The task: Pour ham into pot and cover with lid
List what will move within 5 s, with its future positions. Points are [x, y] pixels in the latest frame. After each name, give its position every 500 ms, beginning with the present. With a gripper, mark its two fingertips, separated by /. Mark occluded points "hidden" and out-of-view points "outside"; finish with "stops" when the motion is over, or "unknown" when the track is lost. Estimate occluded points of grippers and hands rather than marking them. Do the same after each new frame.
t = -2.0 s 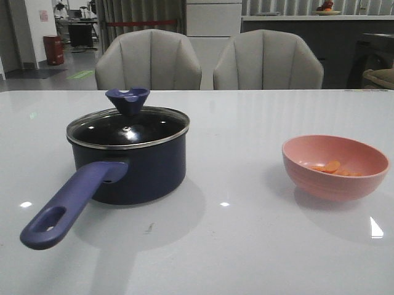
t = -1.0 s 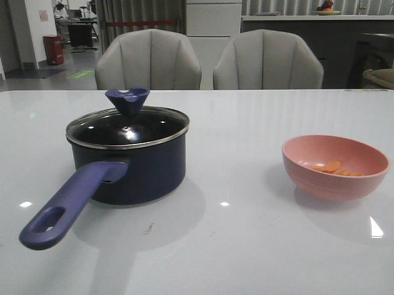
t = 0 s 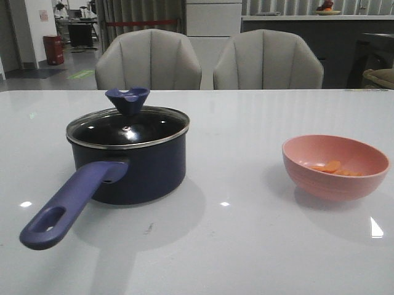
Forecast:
glass lid with blue knob: [128, 123] [128, 123] [128, 123] [128, 123] [128, 123] [128, 123] [128, 123] [128, 123] [81, 125] [34, 127] [5, 144]
left gripper: outside outside outside outside [80, 72]/[149, 73] [99, 92]/[165, 97] [102, 110]/[166, 114] [105, 108]/[157, 111] [65, 110]/[98, 113] [24, 112]/[39, 115] [0, 130]/[7, 134]

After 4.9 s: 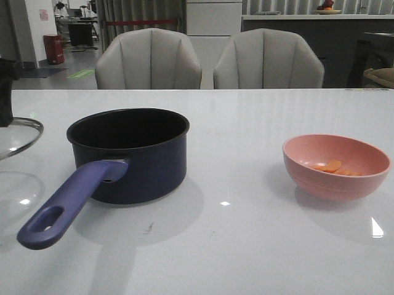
glass lid with blue knob: [5, 136] [7, 176] stops
pink bowl: [336, 167] [336, 167] [336, 167] [336, 167] [336, 167] [336, 167] [336, 167] [336, 167] [336, 167] [335, 167] [326, 156]
ham slices: [335, 171] [335, 171] [335, 171] [335, 171] [335, 171] [335, 171] [335, 171] [335, 171] [335, 171] [334, 171] [319, 162]
left gripper: [0, 122]/[6, 126] [0, 163]/[12, 168] [0, 160]/[15, 162] outside outside outside outside outside outside outside outside
right gripper: outside outside outside outside outside outside outside outside [355, 137]/[393, 139] [346, 152]/[389, 153] [355, 157]/[374, 158]

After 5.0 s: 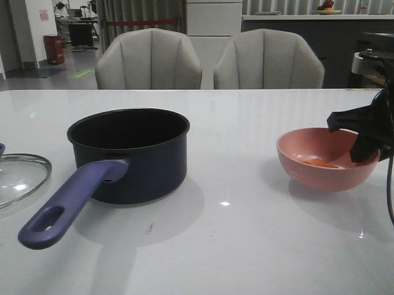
pink bowl: [328, 159] [299, 81] [184, 35] [121, 22] [126, 48] [125, 61] [116, 32] [162, 29] [270, 84] [313, 140] [314, 165]
ham slices: [320, 165] [293, 92] [176, 51] [122, 47] [135, 85] hidden hidden hidden hidden hidden hidden
right gripper: [356, 161]/[375, 162] [327, 79]/[347, 82] [211, 23]/[229, 24] [132, 18]/[147, 12] [134, 73]/[145, 66] [134, 95]/[142, 87] [119, 33]/[132, 27] [184, 23]/[203, 21] [292, 78]/[311, 78] [333, 133]/[351, 133] [332, 148]/[352, 148]

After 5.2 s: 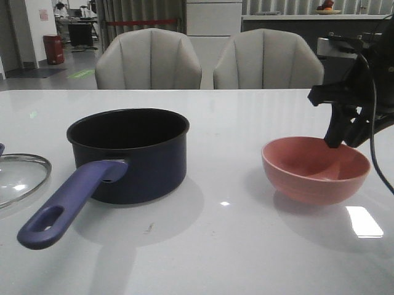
glass lid with blue knob: [9, 179] [9, 179] [9, 179] [9, 179] [9, 179] [9, 179] [9, 179] [9, 179] [9, 179] [9, 179] [18, 167]
left gripper: outside outside outside outside outside outside outside [0, 129]/[7, 132] [0, 149]/[10, 152] [0, 160]/[12, 164] [7, 150]/[22, 154]
right gripper: [331, 146]/[352, 146] [355, 73]/[377, 73] outside outside outside outside outside outside outside outside outside

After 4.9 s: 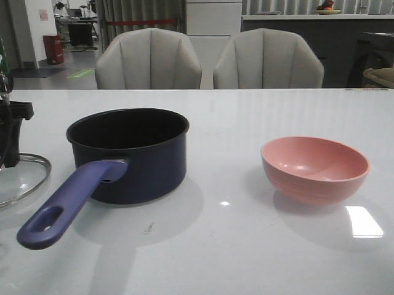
glass lid with blue knob: [9, 179] [41, 138] [72, 97] [105, 95] [118, 111] [124, 117] [125, 120] stops
left gripper: [0, 163]/[10, 167] [25, 120]/[49, 125] [50, 78]/[88, 83] [81, 74]/[127, 82] [94, 92]/[139, 99] [101, 98]/[145, 106] [103, 101]/[147, 108] [102, 96]/[151, 104] [45, 57]/[106, 66] [12, 34]/[80, 44] outside

